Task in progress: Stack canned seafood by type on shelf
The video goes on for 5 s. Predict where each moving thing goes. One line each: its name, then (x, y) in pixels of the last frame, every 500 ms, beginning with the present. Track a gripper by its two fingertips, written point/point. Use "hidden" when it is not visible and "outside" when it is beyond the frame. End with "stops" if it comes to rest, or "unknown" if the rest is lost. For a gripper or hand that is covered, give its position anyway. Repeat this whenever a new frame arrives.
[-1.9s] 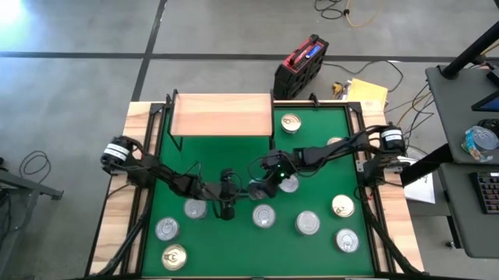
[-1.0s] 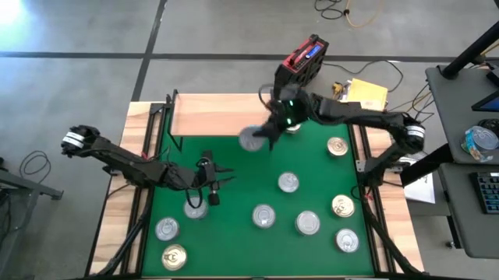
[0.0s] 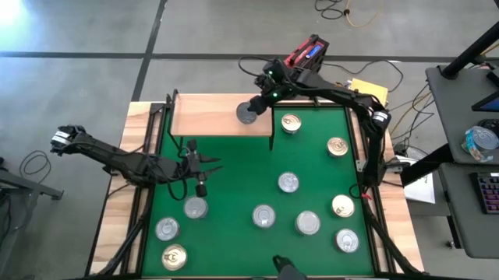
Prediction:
robot's left gripper: (222, 160)/(223, 165) (222, 160)/(223, 165) (222, 160)/(223, 165) (222, 160)/(223, 165) (222, 160)/(223, 165) (222, 160)/(223, 165) (222, 160)/(223, 165) (222, 161)/(223, 166) (224, 163)/(225, 168) (228, 181)/(227, 186) (225, 178)/(224, 183)
robot's right gripper: (248, 110)/(251, 108) (250, 111)/(253, 109) (251, 111)/(254, 109) (251, 111)/(255, 108) (251, 111)/(256, 107) (250, 111)/(257, 106) (248, 108)/(256, 102) (249, 123)/(249, 119) (247, 147)/(247, 147) (255, 138)/(255, 138) (256, 135)/(256, 135)

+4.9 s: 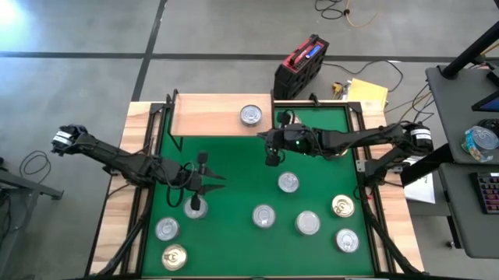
silver seafood can: (250, 116) (250, 116) (250, 116) (250, 116) (250, 116) (250, 116) (250, 116) (252, 117) (254, 119) (256, 120) (259, 122)
robot's left gripper: (226, 180)/(225, 185) (220, 160)/(221, 165) (211, 143)/(213, 147) (217, 160)/(217, 164) (208, 151)/(209, 156) stops
robot's right gripper: (257, 135)/(257, 135) (255, 133)/(255, 133) (259, 125)/(259, 125) (252, 116)/(252, 116) (249, 115)/(249, 115) (249, 115)/(249, 115) (249, 115)/(249, 115) (251, 117)/(251, 117) (252, 121)/(252, 121) (256, 123)/(256, 123) (258, 125)/(258, 125)

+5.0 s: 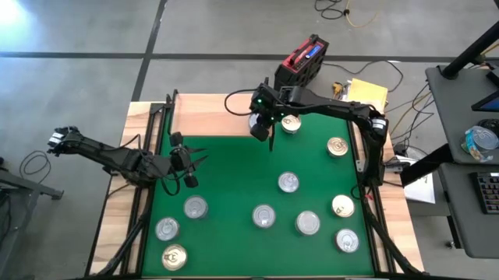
robot's left gripper: (207, 150)/(208, 154) (207, 150)/(208, 154) (209, 155)/(210, 159) (214, 175)/(215, 179) (213, 188)/(213, 192) (223, 202)/(223, 206) (243, 215)/(243, 219) (253, 213)/(253, 218) (254, 207)/(255, 211) (253, 205)/(254, 211) (250, 197)/(254, 206)
robot's right gripper: (258, 125)/(258, 125) (257, 122)/(257, 122) (255, 122)/(255, 122) (253, 148)/(253, 148) (260, 171)/(260, 171) (266, 187)/(266, 187) (287, 206)/(287, 206) (287, 217)/(287, 216) (279, 219)/(279, 218) (274, 220)/(274, 220) (273, 219)/(273, 219)

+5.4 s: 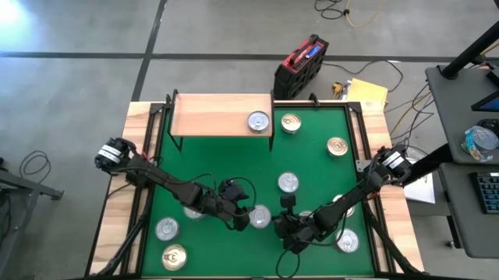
silver seafood can: (260, 216) (260, 217) (259, 218) (258, 218) (257, 218) (257, 221) (257, 225) stops
robot's left gripper: (249, 198)/(254, 208) (249, 204)/(255, 213) (254, 207)/(260, 218) (250, 206)/(255, 217) (253, 207)/(259, 218) (257, 209)/(261, 219) (261, 214)/(264, 226) (253, 213)/(256, 225) (241, 218)/(245, 230) (245, 215)/(249, 226) (246, 216)/(250, 226)
robot's right gripper: (273, 219)/(273, 219) (272, 219)/(272, 219) (272, 219)/(272, 219) (271, 220)/(271, 220) (267, 220)/(267, 220) (267, 220)/(267, 220) (266, 217)/(266, 217) (269, 215)/(269, 215) (275, 229)/(275, 229) (268, 233)/(268, 233) (266, 230)/(266, 230)

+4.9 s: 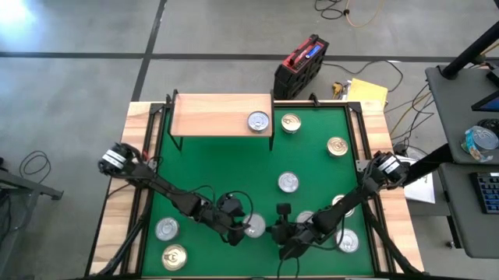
robot's left gripper: (245, 215)/(250, 225) (251, 217)/(255, 227) (254, 217)/(258, 228) (255, 218)/(258, 229) (258, 221)/(260, 232) (256, 220)/(258, 230) (251, 221)/(252, 234) (247, 227)/(247, 229) (248, 217)/(250, 226) stops
robot's right gripper: (266, 230)/(266, 230) (265, 230)/(265, 230) (265, 230)/(265, 230) (266, 229)/(266, 229) (265, 226)/(265, 226) (264, 224)/(264, 224) (269, 221)/(269, 221) (276, 237)/(276, 237) (265, 249)/(265, 249) (256, 244)/(256, 244) (256, 239)/(256, 239)

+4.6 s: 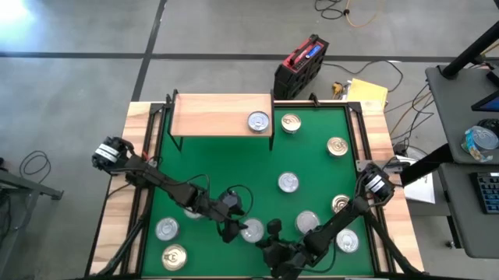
silver seafood can: (252, 230) (252, 229) (252, 228) (252, 225) (247, 212) (242, 200) (232, 189) stops
robot's left gripper: (245, 215)/(247, 226) (247, 216)/(248, 227) (249, 217)/(250, 228) (252, 221)/(251, 232) (254, 226)/(252, 237) (252, 227)/(250, 238) (252, 225)/(250, 236) (253, 221)/(252, 232) (248, 215)/(247, 227) (249, 214)/(249, 218) (249, 213)/(249, 213)
robot's right gripper: (256, 244)/(256, 243) (256, 237)/(256, 237) (255, 235)/(255, 235) (256, 234)/(256, 234) (257, 231)/(257, 231) (254, 224)/(254, 224) (254, 226)/(254, 226) (254, 226)/(254, 226) (258, 222)/(258, 222) (268, 213)/(268, 213) (263, 210)/(264, 206)

